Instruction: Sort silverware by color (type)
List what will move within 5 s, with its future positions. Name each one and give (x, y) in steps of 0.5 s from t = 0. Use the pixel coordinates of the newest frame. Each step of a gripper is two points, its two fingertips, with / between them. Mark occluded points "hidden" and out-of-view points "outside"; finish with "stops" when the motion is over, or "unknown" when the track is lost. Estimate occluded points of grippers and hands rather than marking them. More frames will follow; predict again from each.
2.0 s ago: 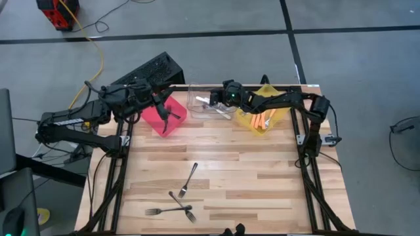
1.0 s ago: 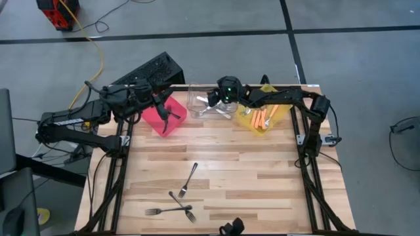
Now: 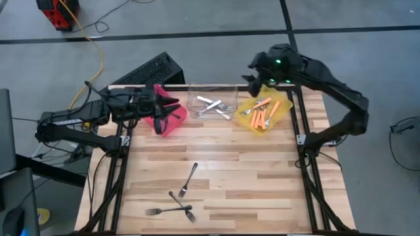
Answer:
black fork: (188, 181) (188, 181) (188, 181) (188, 181) (188, 181) (188, 181) (188, 181) (188, 181) (187, 178) (185, 172) (185, 164)
robot's left gripper: (179, 101)/(180, 105) (171, 119)/(170, 123) (171, 157)/(170, 161) (173, 167)/(174, 171) (176, 176)/(179, 184) (183, 178)/(189, 186) (184, 174)/(190, 181) (184, 175)/(189, 181) (181, 176)/(184, 180) (183, 177)/(183, 177) (185, 161)/(185, 161)
robot's right gripper: (241, 76)/(247, 67) (258, 109)/(261, 99) (241, 141)/(243, 131) (232, 152)/(235, 142) (230, 153)/(233, 144) (229, 154)/(232, 144) (230, 156)/(232, 145) (230, 156)/(232, 146) (230, 156)/(233, 145) (230, 156)/(233, 145) (225, 154)/(228, 144)

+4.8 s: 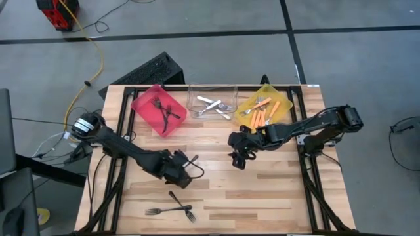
black fork: (183, 168) (188, 158) (192, 147) (195, 141) (197, 139) (198, 136) (199, 135) (199, 135) (201, 126) (198, 114) (177, 107)
robot's left gripper: (184, 169)/(184, 169) (185, 147)/(185, 147) (192, 144)/(192, 144) (195, 141)/(195, 141) (199, 140)/(199, 140) (200, 136)/(200, 136) (200, 134)/(200, 134) (200, 134)/(200, 135) (186, 133)/(187, 140) (164, 121)/(165, 126) (156, 118)/(157, 123)
robot's right gripper: (228, 155)/(231, 145) (217, 149)/(220, 140) (202, 136)/(204, 125) (202, 138)/(203, 126) (202, 138)/(202, 126) (201, 132)/(201, 121) (201, 128)/(201, 123) (201, 127)/(201, 127) (202, 123)/(202, 123) (204, 108)/(204, 107) (179, 102)/(179, 102)

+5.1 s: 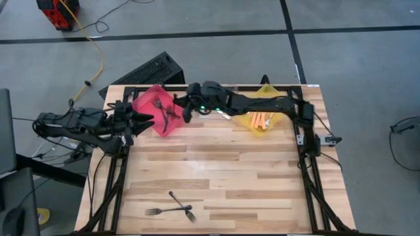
black fork: (172, 106) (170, 109) (169, 111) (167, 113) stops
robot's left gripper: (154, 117)/(155, 122) (152, 117)/(152, 122) (151, 115)/(152, 120) (151, 115)/(152, 119) (151, 115)/(152, 120) (151, 116)/(152, 121) (152, 121)/(153, 126) (160, 149)/(159, 155) (155, 189)/(153, 196) (162, 203)/(161, 210) (161, 207)/(161, 217)
robot's right gripper: (174, 101)/(174, 101) (160, 106)/(160, 106) (162, 110)/(162, 110) (164, 109)/(165, 108) (164, 109)/(165, 108) (163, 108)/(168, 104) (165, 91)/(170, 84) (194, 75)/(198, 63) (225, 79)/(230, 67) (222, 87)/(226, 74) (221, 90)/(225, 77)

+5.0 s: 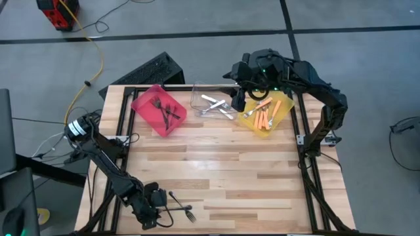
black fork: (167, 210) (167, 210) (167, 210) (167, 209) (166, 203) (165, 198) (168, 184) (163, 145) (165, 129) (176, 130) (186, 131)
black fork: (182, 207) (182, 207) (182, 207) (183, 205) (183, 196) (184, 187) (186, 180) stops
robot's left gripper: (161, 207)/(161, 217) (166, 203)/(166, 214) (168, 204)/(168, 215) (166, 206)/(166, 214) (164, 207)/(164, 207) (163, 200)/(163, 200) (168, 188)/(168, 188) (166, 141)/(166, 141) (160, 129)/(160, 129) (167, 132)/(167, 132) (186, 133)/(186, 133)
robot's right gripper: (221, 90)/(225, 77) (223, 92)/(227, 80) (224, 92)/(228, 80) (224, 91)/(228, 79) (226, 93)/(229, 80) (226, 93)/(229, 80) (225, 96)/(229, 83) (225, 100)/(226, 87) (205, 128)/(201, 115) (196, 132)/(191, 122) (196, 136)/(191, 125)

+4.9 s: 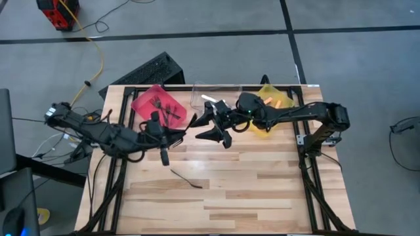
black fork: (184, 131) (194, 132) (192, 132) (192, 128) (195, 119) (198, 109) (195, 102) (183, 103) (171, 108) (167, 111) (166, 113)
robot's left gripper: (185, 133)/(185, 133) (194, 134)/(194, 134) (194, 133)/(194, 133) (193, 128)/(194, 130) (186, 124)/(188, 131) (167, 116)/(170, 121) (161, 116)/(164, 121) stops
robot's right gripper: (196, 136)/(191, 126) (193, 130)/(190, 119) (192, 129)/(190, 123) (191, 126)/(191, 125) (191, 120)/(191, 119) (194, 106)/(194, 105) (198, 95)/(198, 95) (180, 95)/(181, 94) (170, 103)/(170, 102) (164, 106)/(165, 105) (165, 109)/(165, 108)

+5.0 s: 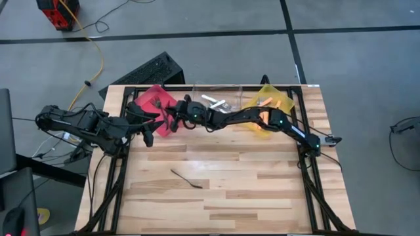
robot's left gripper: (160, 115)/(163, 121) (159, 113)/(163, 119) (159, 113)/(163, 119) (159, 113)/(163, 119) (159, 113)/(163, 118) (162, 118)/(165, 124) (162, 120)/(165, 127) (170, 154)/(169, 163) (182, 167)/(179, 176) (185, 175)/(182, 183) (185, 174)/(182, 182)
robot's right gripper: (165, 109)/(165, 108) (166, 106)/(166, 105) (166, 108)/(167, 107) (166, 109)/(168, 107) (168, 106)/(170, 103) (191, 109)/(192, 106) (194, 151)/(194, 148) (200, 177)/(200, 168) (206, 184)/(205, 175) (211, 186)/(211, 176) (214, 183)/(213, 174)

